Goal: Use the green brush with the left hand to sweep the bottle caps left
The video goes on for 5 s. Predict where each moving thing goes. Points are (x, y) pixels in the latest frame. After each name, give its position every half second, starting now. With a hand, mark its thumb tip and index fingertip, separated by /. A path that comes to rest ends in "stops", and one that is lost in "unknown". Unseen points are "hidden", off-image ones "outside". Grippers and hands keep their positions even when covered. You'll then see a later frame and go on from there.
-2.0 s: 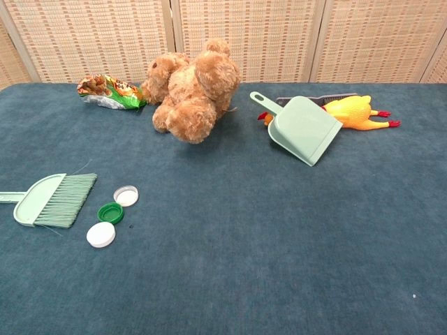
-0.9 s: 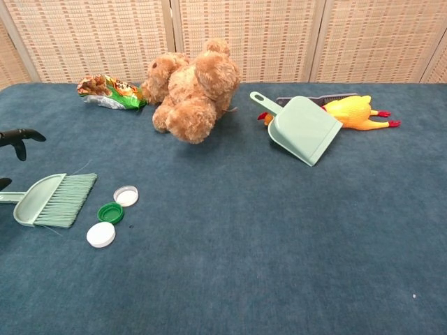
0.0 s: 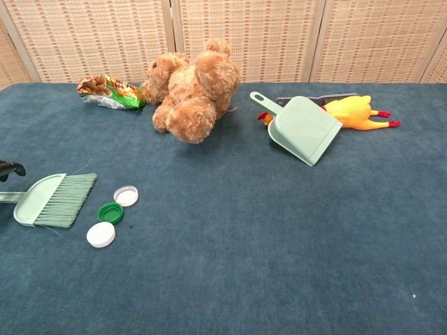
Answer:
green hand brush: (47, 200) (47, 200) (47, 200) (47, 200) (48, 195) (50, 183) (52, 175) (86, 168) (100, 178) (105, 193) (78, 194)
white bottle cap: (101, 234) (101, 234) (101, 234) (101, 234) (101, 234) (101, 234) (101, 234) (101, 234) (101, 234) (101, 234) (80, 230)
left robot hand: (0, 201)/(23, 175) (0, 202)/(13, 182) (0, 202)/(12, 186) (0, 201)/(14, 190) (0, 199)/(9, 191) (0, 185)/(10, 177) (0, 173)/(9, 164) (24, 156)/(40, 142) (48, 153)/(62, 147) (61, 170)/(75, 162) (40, 172)/(54, 163)

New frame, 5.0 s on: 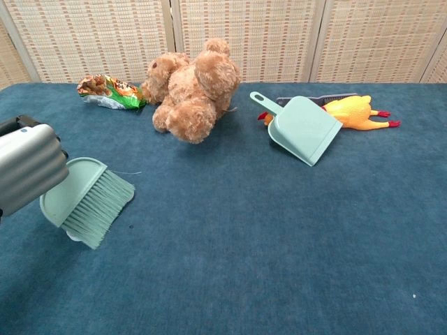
green hand brush: (78, 194) (47, 193) (35, 186) (17, 176) (0, 158) (1, 150) (54, 148) (101, 150) (116, 160) (108, 171) (93, 173)
white bottle cap: (80, 230) hidden (51, 219) (42, 212) (15, 195) stops
translucent bottle cap: (122, 193) (105, 191) (117, 195) (122, 196) (122, 196) (122, 196) (122, 196) (122, 196) (122, 196) hidden hidden
left robot hand: (40, 172)/(54, 163) (17, 167)/(33, 159) (5, 160)/(21, 152) (0, 148)/(6, 141) outside (0, 121)/(2, 112) (30, 117)/(47, 107) (71, 108)/(88, 98) (90, 120)/(108, 110) (85, 134)/(102, 125) (65, 139)/(81, 130)

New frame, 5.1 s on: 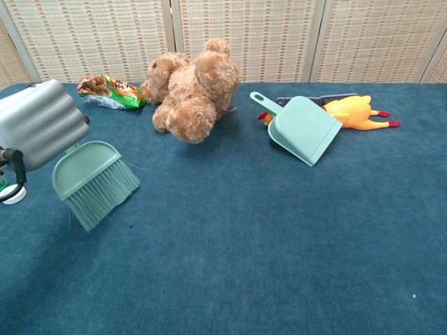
green hand brush: (90, 174) (71, 174) (41, 161) (12, 154) (14, 142) (66, 173) (68, 208) (50, 222) (49, 230) (52, 237) (52, 237)
translucent bottle cap: hidden (108, 195) (75, 184) (51, 179) (45, 177) hidden (44, 177) stops
left robot hand: (61, 140)/(77, 131) (42, 141)/(58, 133) (18, 130)/(34, 121) (2, 124)/(5, 115) (0, 113)/(7, 101) (20, 131)/(35, 120) (6, 181)/(20, 170) (0, 204)/(2, 195) (0, 222)/(10, 205) (0, 227)/(45, 178) outside

